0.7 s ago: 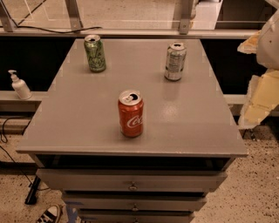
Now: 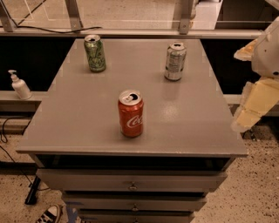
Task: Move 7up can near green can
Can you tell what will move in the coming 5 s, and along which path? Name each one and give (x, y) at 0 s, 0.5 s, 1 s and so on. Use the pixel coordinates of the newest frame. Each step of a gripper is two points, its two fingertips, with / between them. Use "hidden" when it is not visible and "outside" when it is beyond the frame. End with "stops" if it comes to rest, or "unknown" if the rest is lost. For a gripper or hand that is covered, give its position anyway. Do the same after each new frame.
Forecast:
silver 7up can: (175, 61) (175, 61) (175, 61) (175, 61) (175, 61) (175, 61) (175, 61) (173, 61) (165, 60) (158, 57) (159, 57)
robot gripper with yellow fingers: (235, 128)/(235, 56) (213, 127)/(220, 63) (201, 122)/(211, 64) (194, 113)/(208, 59) (189, 97)/(211, 49) (178, 91)/(200, 51) (168, 85)/(189, 53) (160, 77)/(179, 54) (158, 65)/(169, 51) (151, 63)/(161, 49) (151, 63)/(162, 49)

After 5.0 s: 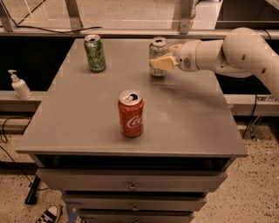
silver 7up can: (159, 57) (144, 55) (129, 54) (116, 56) (111, 56) (110, 57) stops
robot gripper with yellow fingers: (151, 63)/(162, 49) (137, 61)/(147, 48) (122, 58)/(133, 47) (110, 61)/(120, 48) (105, 62)/(115, 49) (103, 62)/(113, 49) (103, 63)/(113, 49) (104, 67)/(116, 45) (108, 73)/(124, 37) (125, 62)/(146, 22) (147, 45)/(177, 1)

